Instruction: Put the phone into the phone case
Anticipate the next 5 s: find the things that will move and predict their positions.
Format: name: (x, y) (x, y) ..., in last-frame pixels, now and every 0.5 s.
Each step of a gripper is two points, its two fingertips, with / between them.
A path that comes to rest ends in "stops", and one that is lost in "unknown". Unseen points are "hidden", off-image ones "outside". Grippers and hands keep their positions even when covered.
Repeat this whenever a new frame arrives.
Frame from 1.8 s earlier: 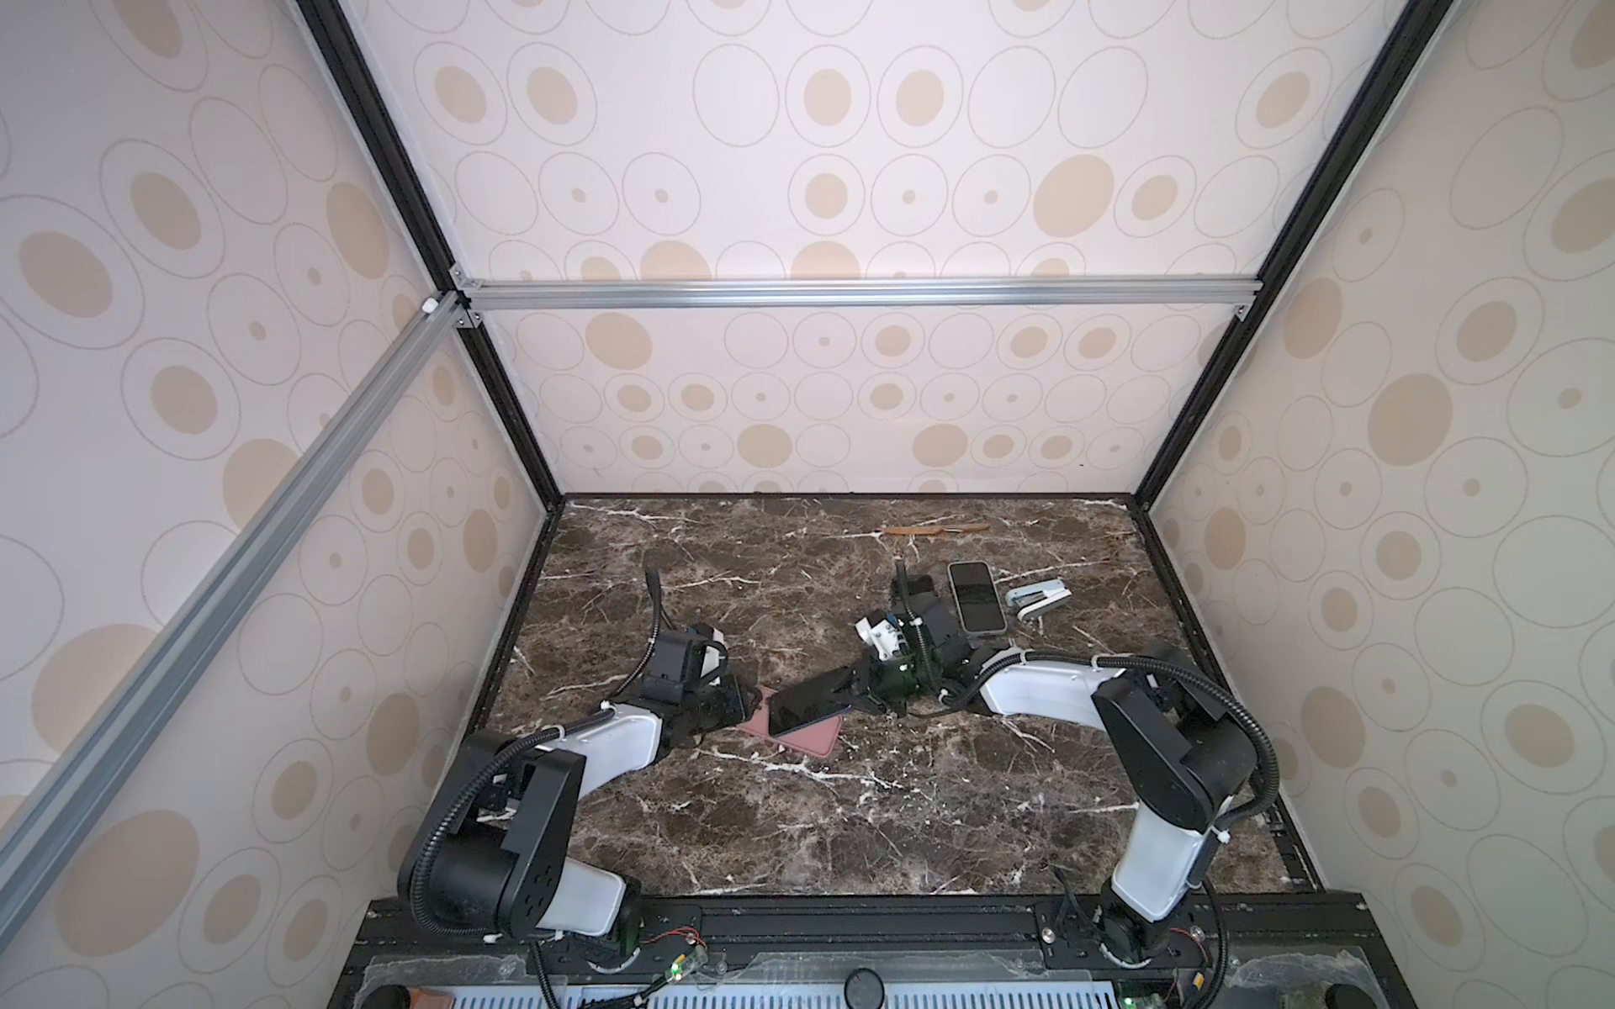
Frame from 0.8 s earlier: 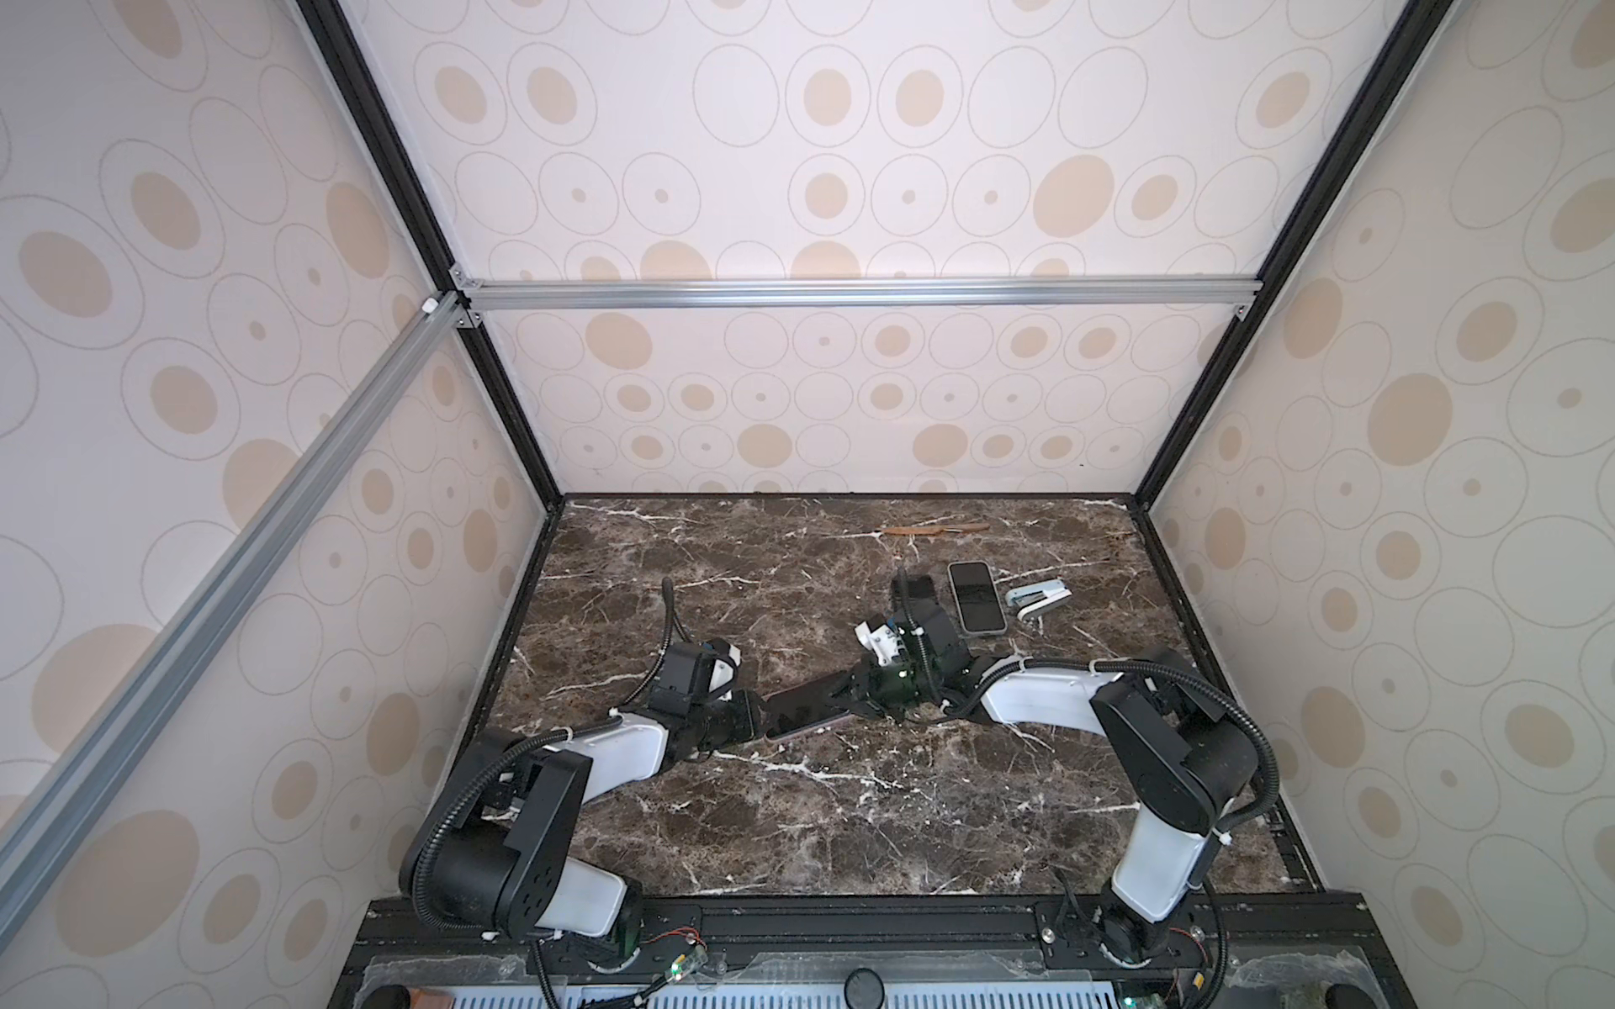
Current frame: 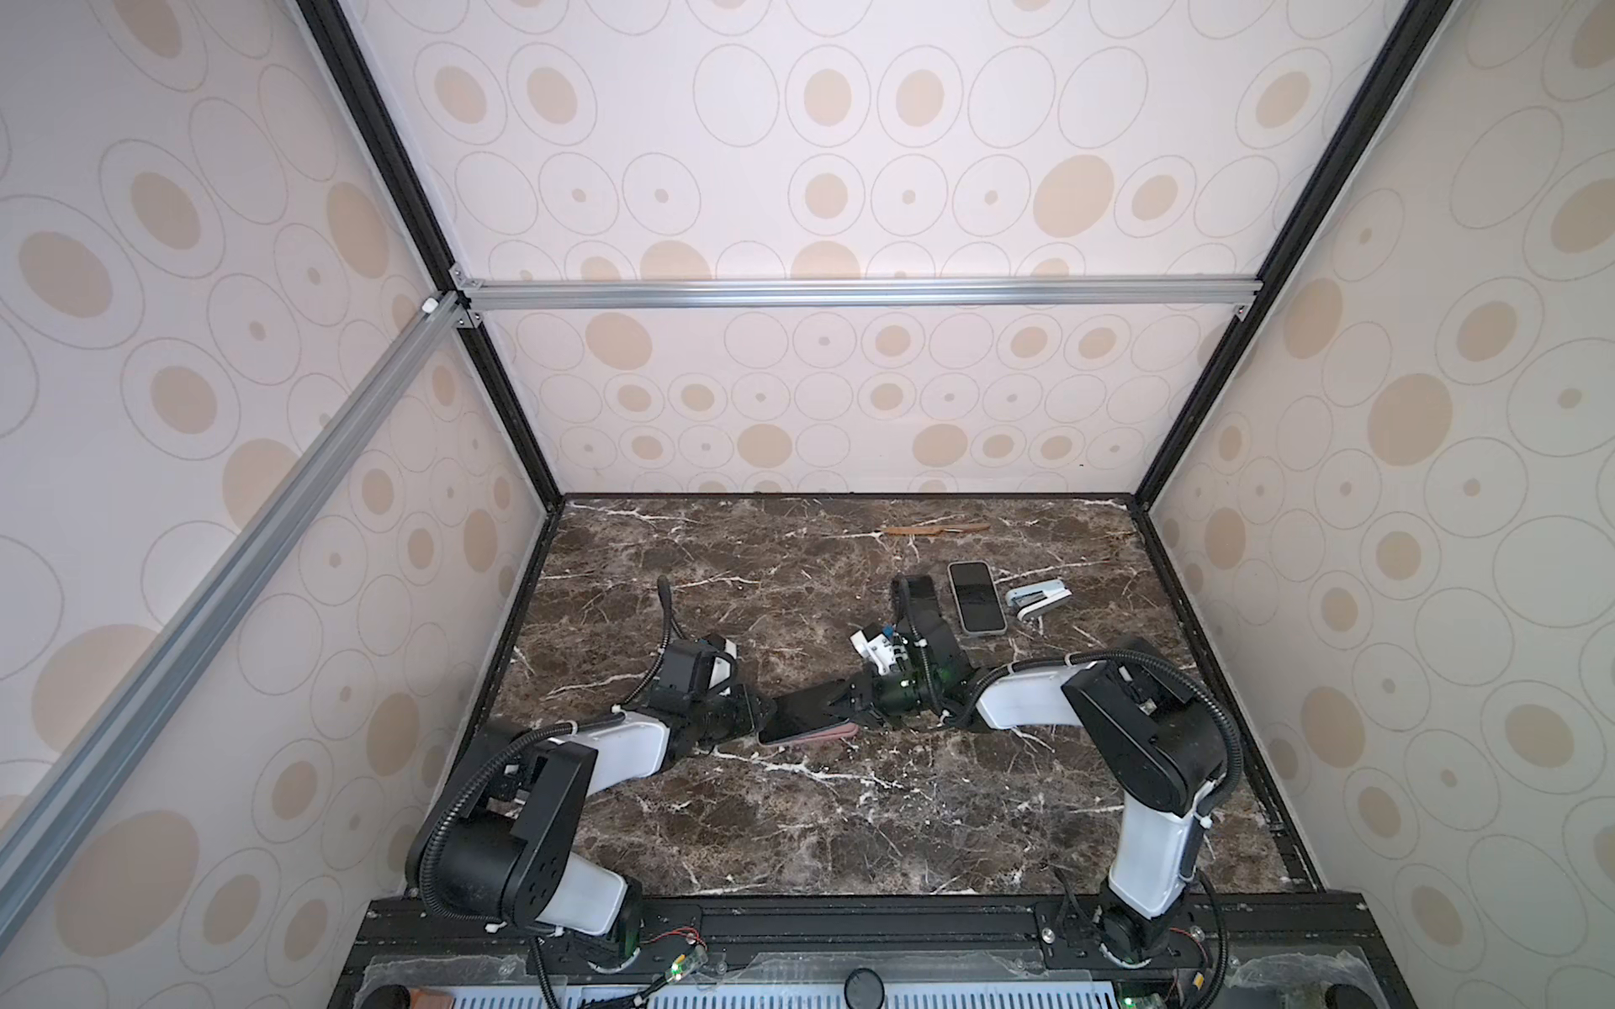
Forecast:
robot's right gripper: (823, 712)/(825, 713) (822, 710)/(825, 711) (828, 714)/(839, 717) (839, 716)/(859, 721) (852, 722)/(870, 725) (847, 728)/(854, 729) (842, 727)/(850, 728) (859, 723)/(868, 723) (858, 732)/(861, 732) stops

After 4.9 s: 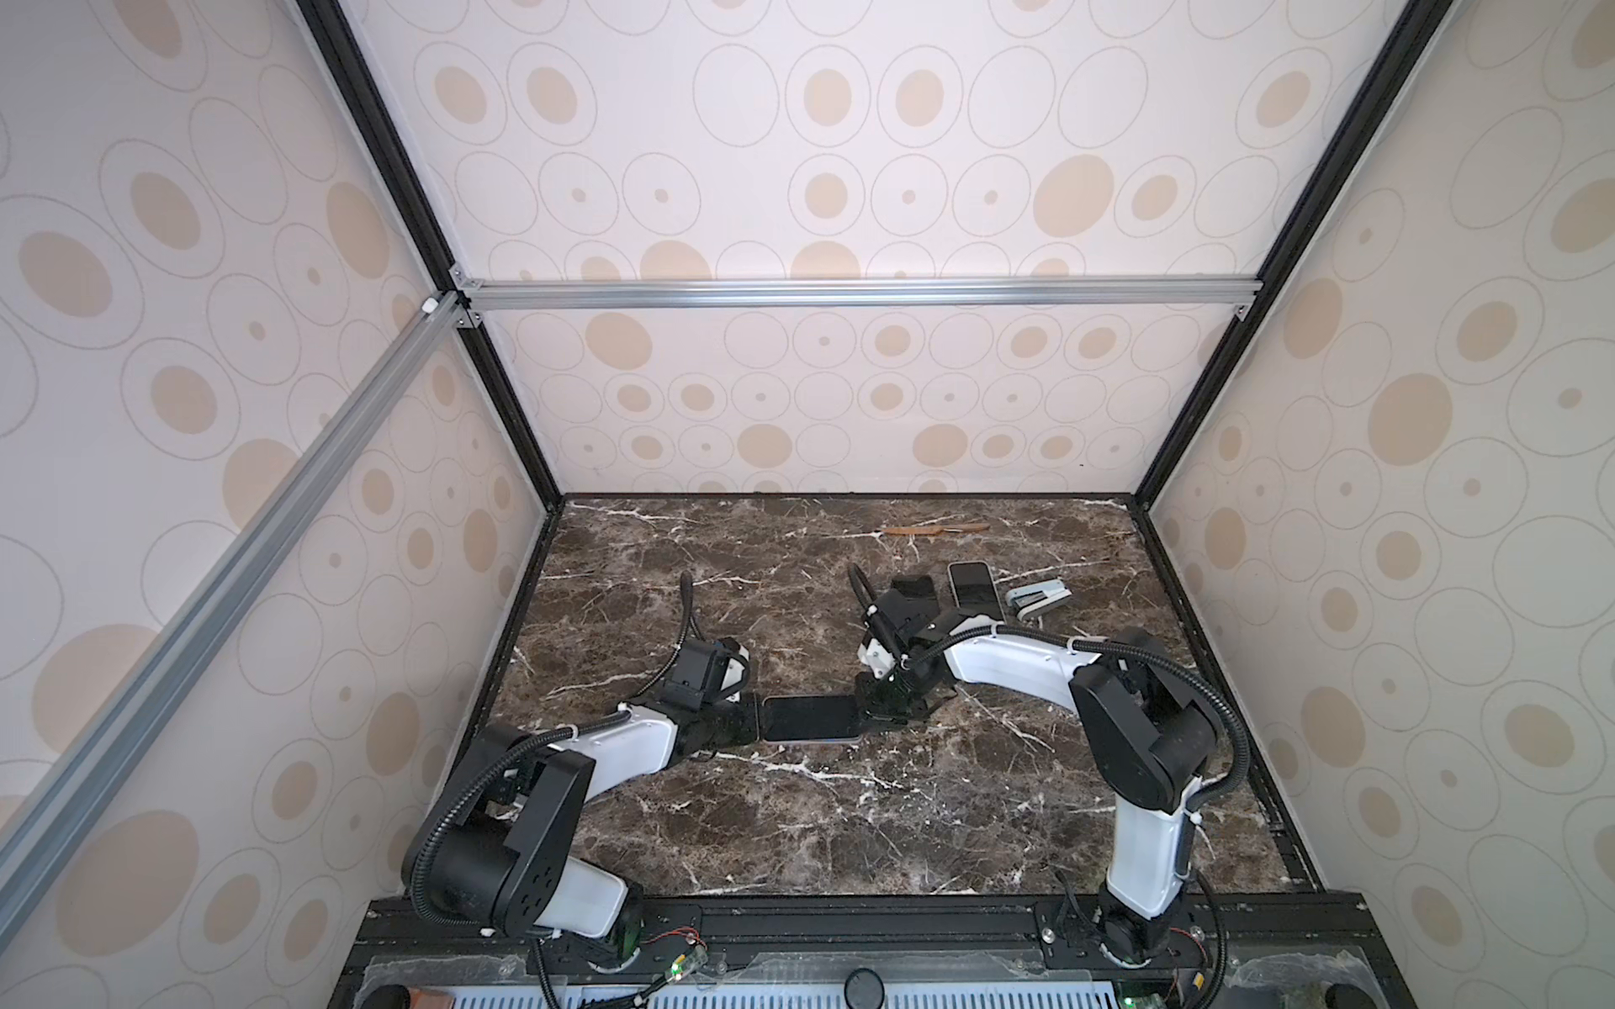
robot's left gripper: (768, 723)/(775, 721) (768, 723)/(775, 722) (768, 723)/(775, 722) (768, 722)/(775, 720) (767, 722)/(775, 720) (765, 726)/(773, 724) (772, 692)/(785, 689) (762, 713)/(775, 710) stops
robot's right gripper: (860, 736)/(862, 736) (860, 737)/(861, 737) (860, 739)/(861, 739) (860, 738)/(860, 739) (860, 736)/(860, 736) (856, 730)/(858, 730) (860, 678)/(867, 678) (852, 693)/(859, 693) stops

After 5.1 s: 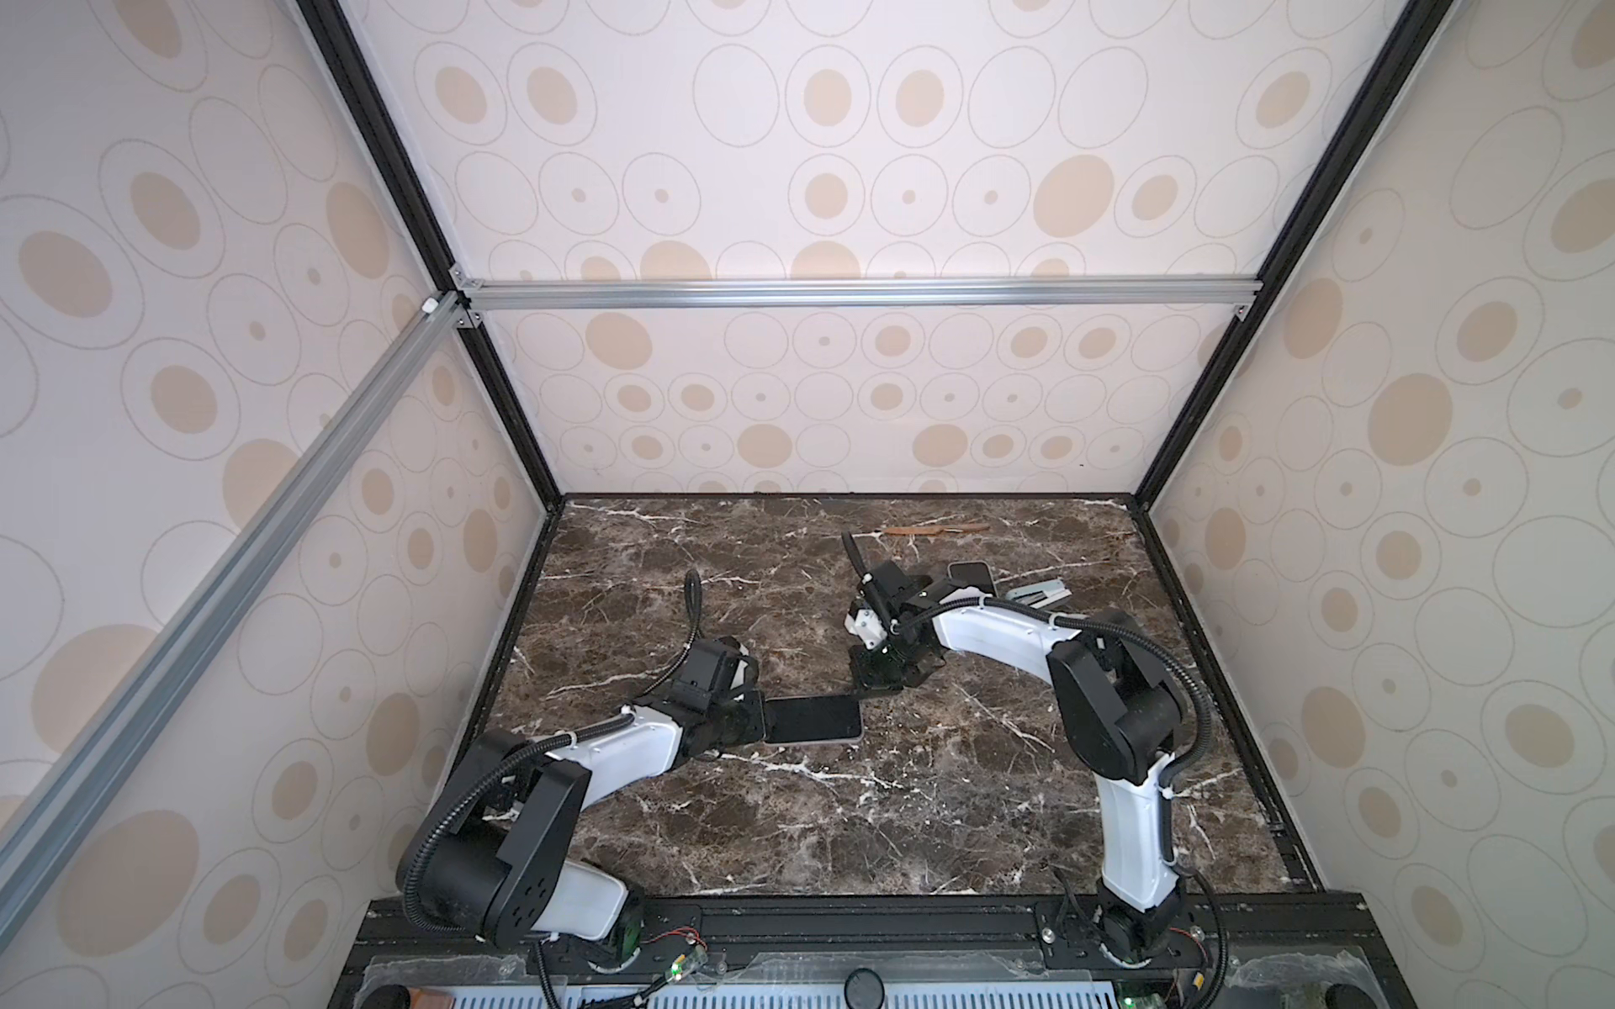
robot's right gripper: (853, 698)/(857, 697) (854, 700)/(856, 700) (856, 706)/(858, 706) (855, 709)/(858, 709) (855, 711)/(857, 711) (855, 711)/(857, 711) (844, 726)/(851, 724) (863, 741)/(871, 739) stops

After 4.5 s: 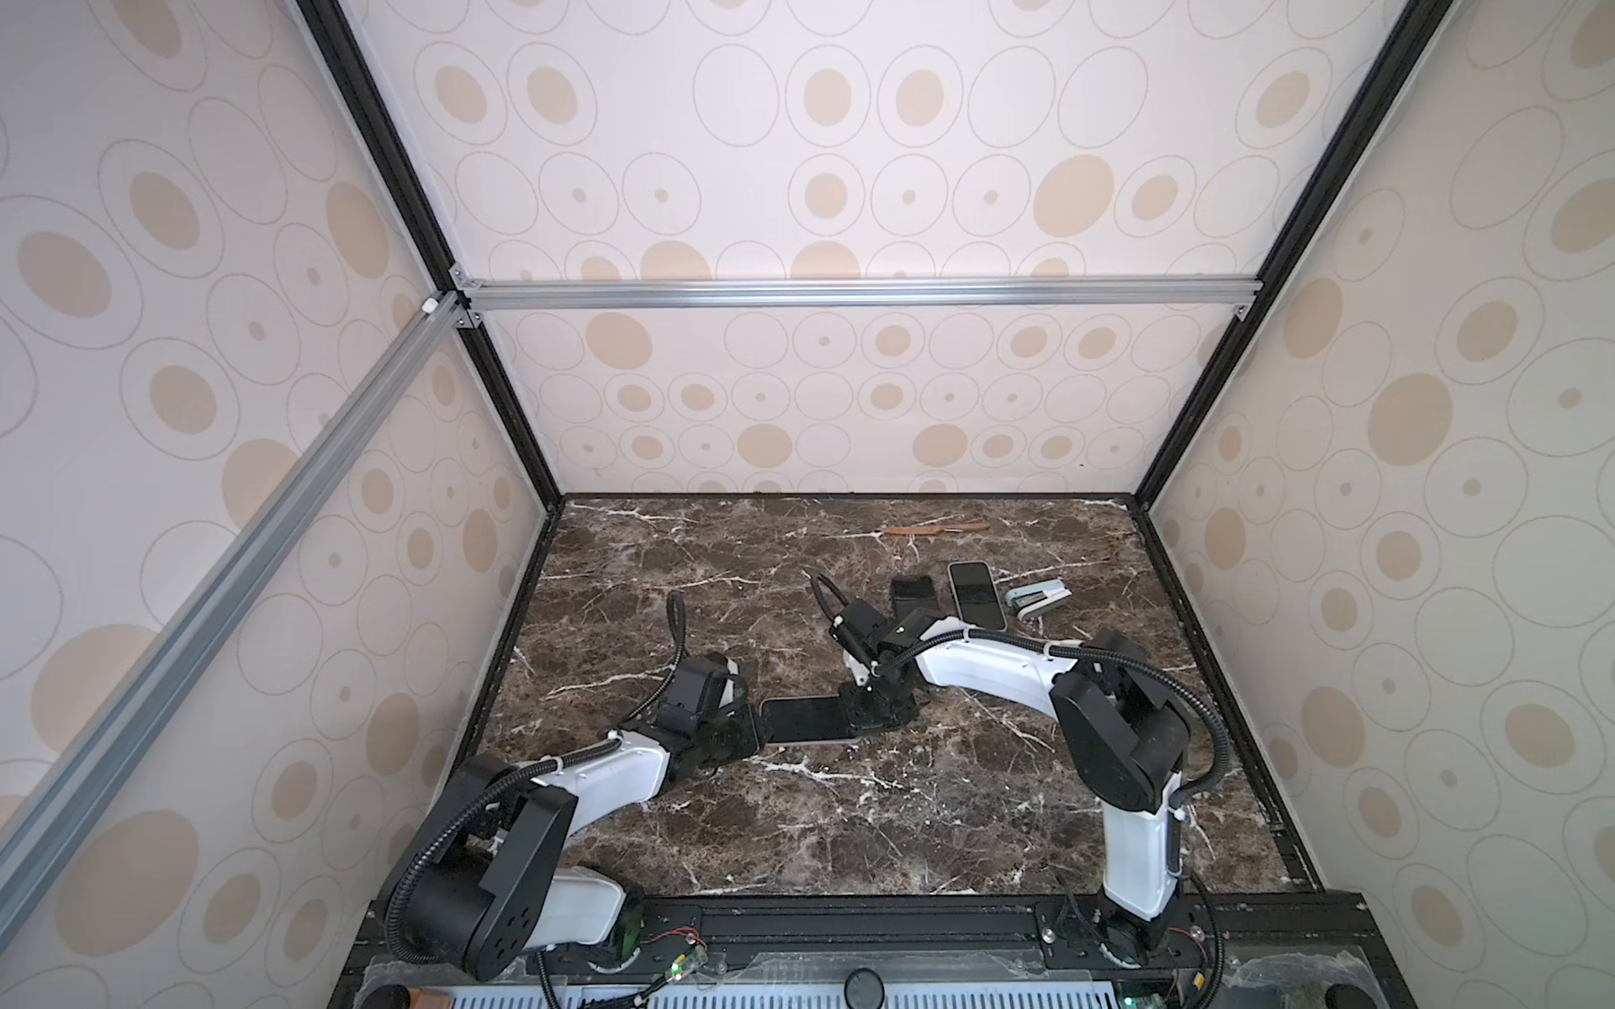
black smartphone: (810, 719) (810, 719) (810, 719) (810, 719) (810, 719) (826, 692) (846, 659) (858, 642) stops
pink phone case: (810, 719) (810, 719) (810, 719) (810, 719) (810, 719) (826, 693) (846, 661) (858, 644) stops
robot's left gripper: (764, 734)/(773, 730) (764, 734)/(774, 730) (761, 705)/(772, 701) (700, 649)/(725, 646) (683, 668)/(713, 667) stops
robot's right gripper: (857, 739)/(864, 738) (857, 740)/(864, 739) (858, 723)/(872, 720) (802, 677)/(838, 634) (800, 740)/(812, 686) (813, 750)/(822, 700) (819, 688)/(848, 658) (835, 659)/(883, 647) (850, 658)/(880, 648) (851, 674)/(863, 669) (854, 674)/(866, 672)

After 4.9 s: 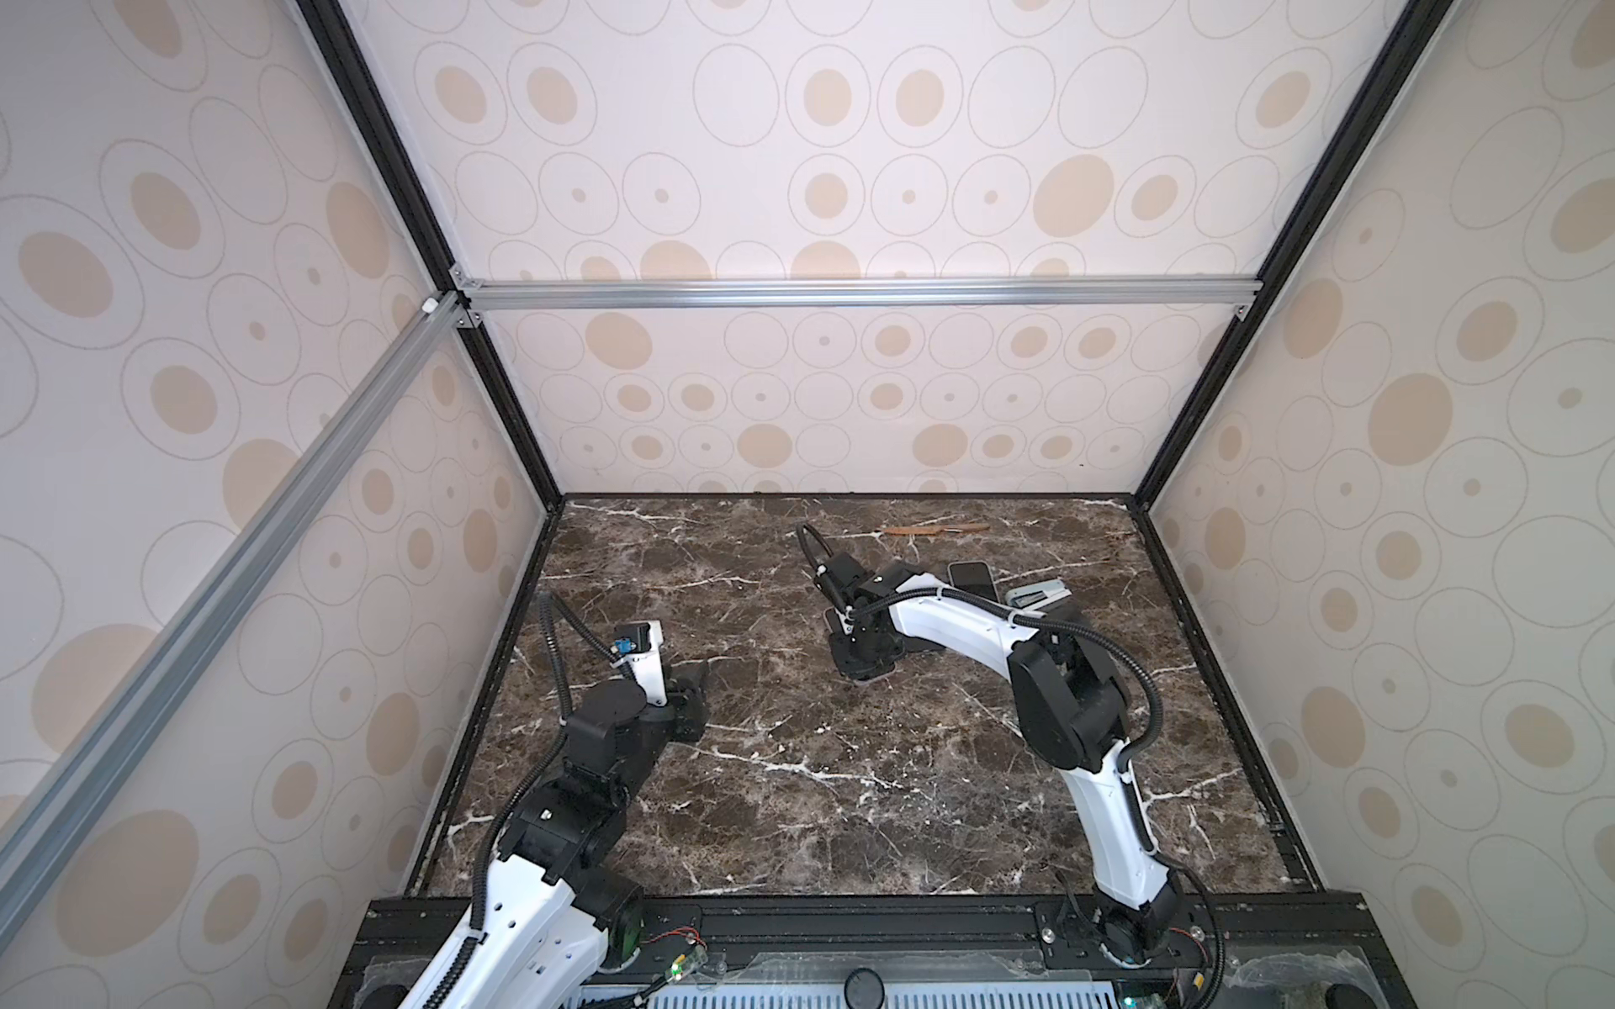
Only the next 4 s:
robot's left gripper: (675, 667)/(705, 666) (674, 668)/(705, 666) (670, 667)/(701, 665) (670, 667)/(701, 664) (669, 666)/(701, 664) (669, 666)/(701, 664) (670, 667)/(701, 663) (652, 638)/(690, 626) (591, 659)/(636, 643)
robot's right gripper: (853, 675)/(865, 672) (849, 667)/(873, 661) (833, 652)/(878, 638) (835, 649)/(879, 637) (841, 649)/(887, 636) (844, 648)/(888, 638) (838, 617)/(884, 614) (890, 566)/(952, 563) (1024, 684)/(1086, 674)

